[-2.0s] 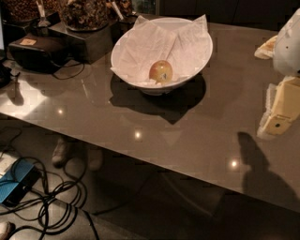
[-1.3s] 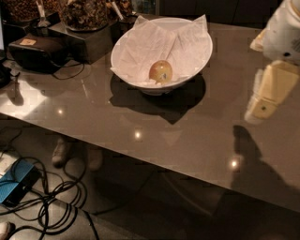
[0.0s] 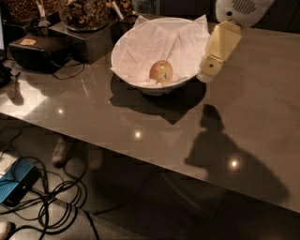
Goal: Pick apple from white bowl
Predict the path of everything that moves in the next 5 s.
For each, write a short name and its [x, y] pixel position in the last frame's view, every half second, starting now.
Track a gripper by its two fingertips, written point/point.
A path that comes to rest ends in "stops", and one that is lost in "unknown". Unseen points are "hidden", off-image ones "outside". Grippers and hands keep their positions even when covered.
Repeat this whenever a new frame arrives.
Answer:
robot gripper with yellow fingers: [203, 80]/[219, 18] [182, 64]/[202, 11] [173, 58]/[194, 16] [169, 56]/[190, 28] [164, 58]/[187, 34] [160, 61]/[184, 38] [157, 65]/[180, 41] [155, 68]/[178, 44] [155, 71]/[177, 48] [154, 75]/[176, 51] [153, 77]/[175, 53]

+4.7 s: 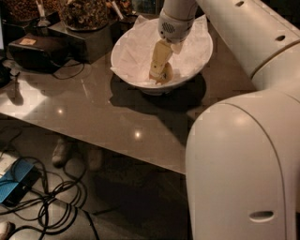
robot gripper with yellow fingers: [154, 76]/[175, 52] [153, 77]/[174, 54] [152, 78]/[173, 56] [151, 80]/[172, 59] [152, 80]/[172, 60] [152, 82]/[172, 61] [152, 82]/[170, 64] [154, 82]/[168, 66] [154, 81]/[166, 67] [153, 81]/[165, 67] [150, 79]/[163, 66]

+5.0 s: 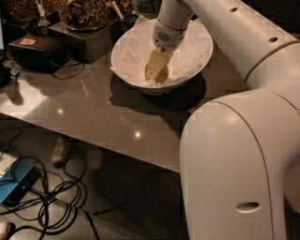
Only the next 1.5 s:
red-yellow apple: [157, 72] [157, 68] [155, 62] [151, 55]
robot gripper with yellow fingers: [150, 79]/[163, 66] [150, 75]/[163, 62] [149, 68]/[162, 56] [146, 60]/[159, 49]

